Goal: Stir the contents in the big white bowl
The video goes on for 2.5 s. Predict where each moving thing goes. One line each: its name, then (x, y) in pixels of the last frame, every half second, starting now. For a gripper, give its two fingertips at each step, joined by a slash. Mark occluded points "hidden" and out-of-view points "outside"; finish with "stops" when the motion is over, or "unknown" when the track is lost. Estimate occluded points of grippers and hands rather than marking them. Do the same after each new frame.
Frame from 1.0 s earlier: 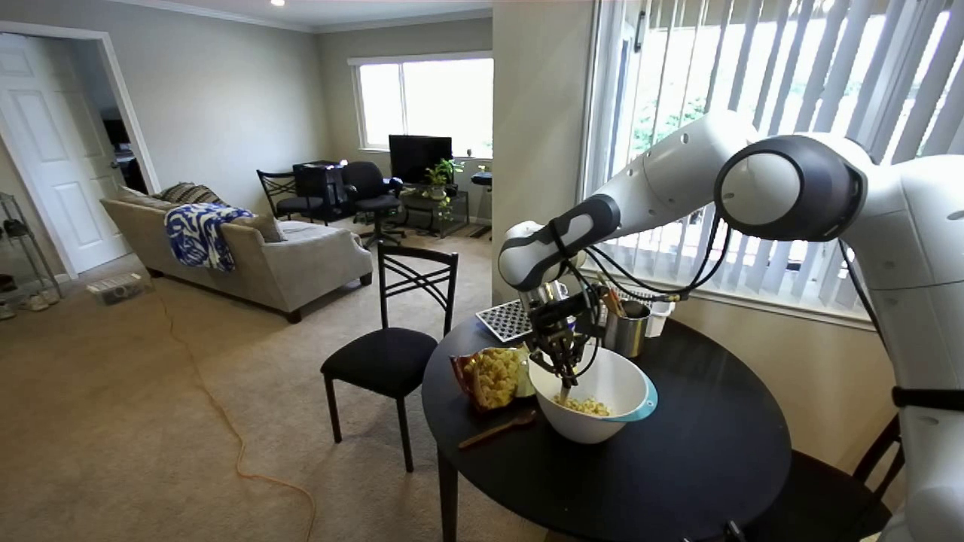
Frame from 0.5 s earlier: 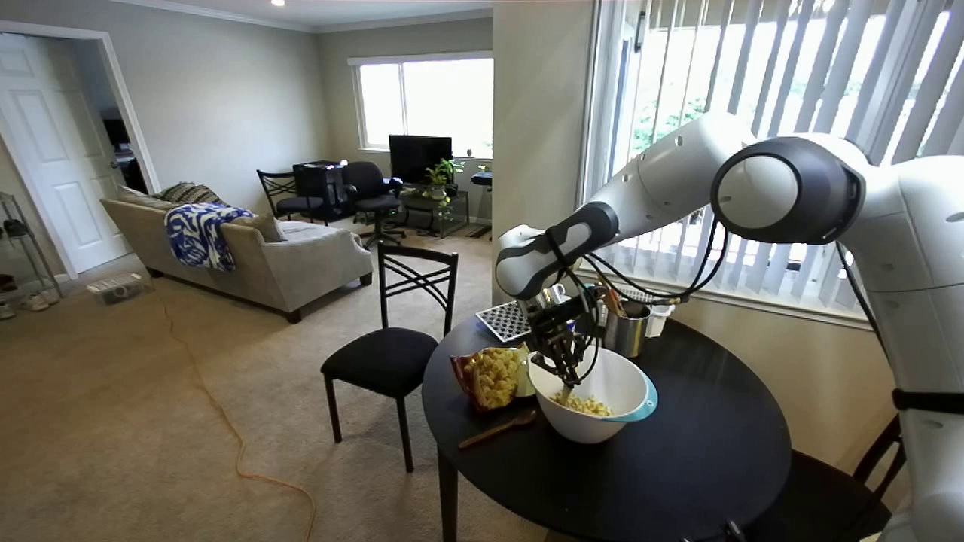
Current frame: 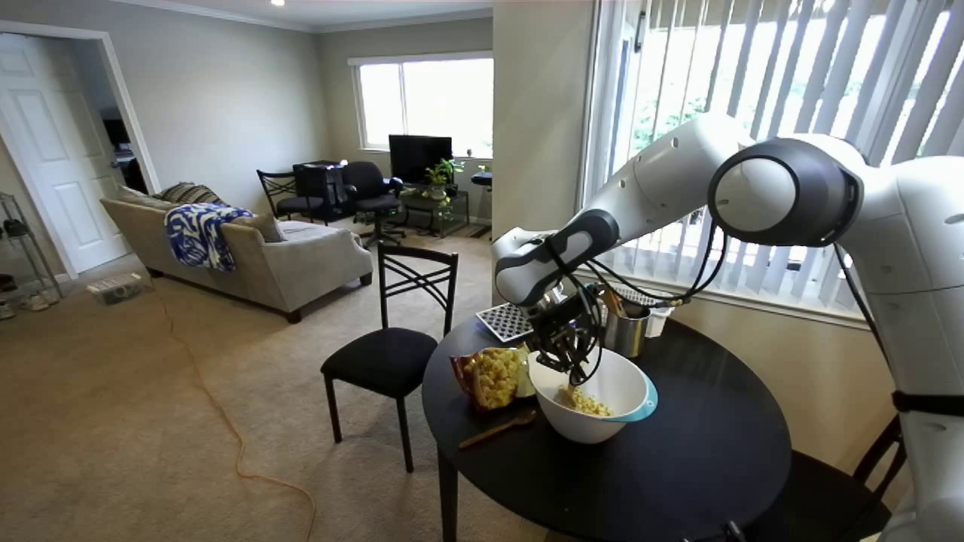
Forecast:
gripper: (583, 377)/(579, 380) (588, 374)/(585, 377) (596, 373)/(592, 376) (591, 366)/(580, 376) (596, 357)/(571, 380) (596, 354)/(568, 380)

